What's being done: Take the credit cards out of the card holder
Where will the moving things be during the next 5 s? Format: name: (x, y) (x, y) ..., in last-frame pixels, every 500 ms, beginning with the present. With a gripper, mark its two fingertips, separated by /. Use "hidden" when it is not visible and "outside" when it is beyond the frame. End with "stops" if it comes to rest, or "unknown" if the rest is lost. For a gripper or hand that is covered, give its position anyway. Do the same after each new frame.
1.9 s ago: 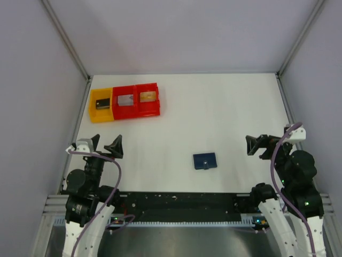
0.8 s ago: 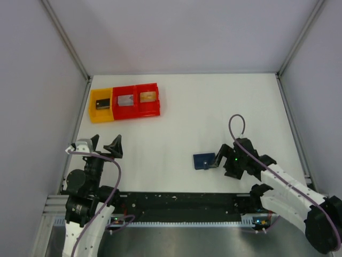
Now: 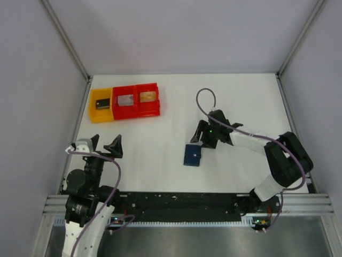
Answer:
blue card holder: (192, 155) (191, 155) (191, 154) (190, 153) (190, 153) (189, 153) (190, 153) (190, 153) (195, 149) (199, 146) (200, 146)
robot's left gripper: (99, 135)/(120, 135) (108, 133)/(128, 135) (115, 135)/(133, 136) (137, 144)/(150, 139) (159, 155)/(173, 151) (174, 158)/(184, 154) (183, 157)/(184, 156) (184, 157)/(184, 157) (182, 157)/(182, 157) (180, 160)/(180, 160) (184, 148)/(194, 145)
robot's right gripper: (191, 142)/(201, 146) (187, 145)/(196, 143) (192, 151)/(197, 150) (192, 151)/(195, 150) (193, 150)/(193, 150) (190, 150)/(190, 150) (190, 150)/(195, 149) (191, 153)/(198, 151) (194, 150)/(196, 149) (206, 143)/(206, 143) (200, 144)/(209, 143)

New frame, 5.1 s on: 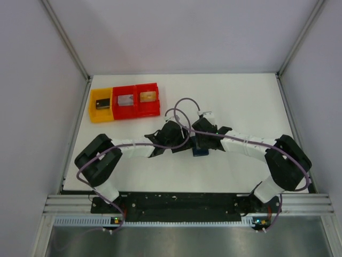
blue card holder: (200, 146) (198, 146) (198, 145) (195, 146) (187, 148) (182, 150) (182, 150) (181, 150) hidden hidden hidden
robot's left gripper: (186, 148)/(195, 146) (190, 149)/(194, 148) (192, 149)/(192, 149) (188, 150)/(188, 150) (180, 152)/(181, 152) (174, 152)/(175, 152) (174, 152)/(175, 152) (167, 151)/(178, 151) (173, 149)/(190, 155) (172, 151)/(189, 157) (171, 152)/(187, 158)
robot's right gripper: (201, 144)/(209, 143) (199, 144)/(206, 143) (200, 143)/(204, 142) (210, 139)/(210, 139) (208, 139)/(214, 139) (187, 143)/(202, 141) (193, 145)/(201, 144) (199, 147)/(200, 147) (196, 146)/(197, 146) (196, 148)/(198, 148) (195, 151)/(197, 151)

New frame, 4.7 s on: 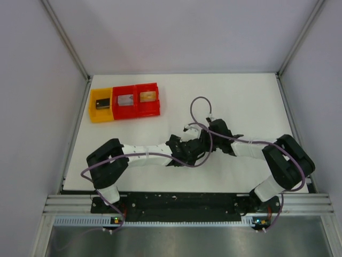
robot's left gripper: (172, 151)/(189, 157) (172, 152)/(188, 157) (173, 152)/(187, 156) (172, 152)/(186, 156) (171, 149)/(181, 152) (159, 136)/(170, 136) (159, 145)/(164, 145) (163, 156)/(168, 155) (161, 159)/(174, 157) (161, 154)/(174, 152) (168, 153)/(169, 153)
robot's right gripper: (195, 148)/(198, 149) (194, 153)/(196, 154) (190, 153)/(194, 155) (193, 157)/(193, 157) (194, 156)/(194, 156) (194, 157)/(194, 157) (195, 154)/(195, 154) (195, 149)/(195, 149) (192, 136)/(200, 136) (191, 139)/(196, 140) (188, 137)/(193, 138)

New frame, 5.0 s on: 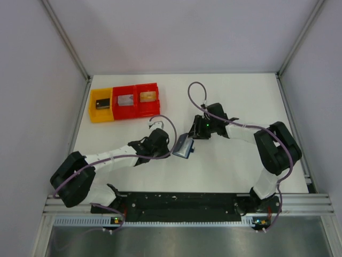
blue card holder: (183, 146) (184, 149) (185, 152) (185, 157) (184, 163) (189, 160) (201, 148) (198, 147) (194, 147) stops
robot's left gripper: (168, 153)/(170, 153) (168, 153)/(171, 153) (174, 153)/(177, 153) (169, 158)/(173, 157) (162, 164)/(167, 162) (157, 164)/(162, 162) (156, 162)/(161, 160) (159, 161)/(164, 159) (162, 158)/(167, 157) (171, 144)/(176, 143) (183, 134)/(188, 133)
robot's right gripper: (187, 136)/(192, 138) (186, 139)/(188, 139) (180, 138)/(181, 138) (178, 146)/(179, 146) (173, 158)/(176, 157) (176, 164)/(176, 164) (192, 139)/(192, 139) (182, 146)/(186, 144) (174, 151)/(182, 148) (180, 143)/(187, 141) (186, 142)/(191, 141)

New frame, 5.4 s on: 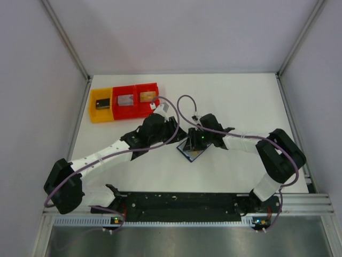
robot's left gripper: (182, 136)/(187, 135) (184, 140)/(185, 140) (184, 144)/(184, 144) (180, 150)/(180, 150) (180, 150)/(180, 150) (170, 145)/(170, 145) (178, 145)/(178, 145) (178, 151)/(178, 151) stops
robot's right gripper: (184, 150)/(187, 150) (184, 151)/(185, 151) (186, 147)/(187, 147) (193, 142)/(196, 142) (195, 146)/(198, 146) (186, 153)/(189, 153) (186, 152)/(188, 152) (186, 152)/(189, 152) (188, 153)/(189, 153) (189, 154)/(189, 154) (190, 154)/(191, 155)

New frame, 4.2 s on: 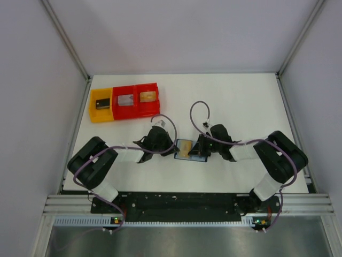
gold credit card: (185, 149) (185, 149) (185, 149) (187, 149) (193, 148) (194, 141) (189, 136) (186, 136) (184, 144) (184, 156) (185, 159)
robot's left gripper: (179, 151)/(179, 151) (179, 151)/(179, 151) (179, 151)/(179, 151) (178, 152)/(178, 152) (177, 153)/(177, 153) (171, 149)/(179, 145) (177, 144)/(183, 141) (181, 139)/(181, 139) (175, 147)/(175, 147) (176, 156)/(176, 156) (176, 159)/(176, 159)
robot's right gripper: (188, 154)/(189, 154) (190, 154)/(190, 154) (189, 152)/(191, 153) (190, 151)/(190, 151) (197, 152)/(197, 152) (198, 142)/(198, 142) (191, 139)/(191, 139) (190, 139)/(190, 139) (189, 142)/(196, 137) (192, 151)/(194, 138) (189, 156)/(189, 148)

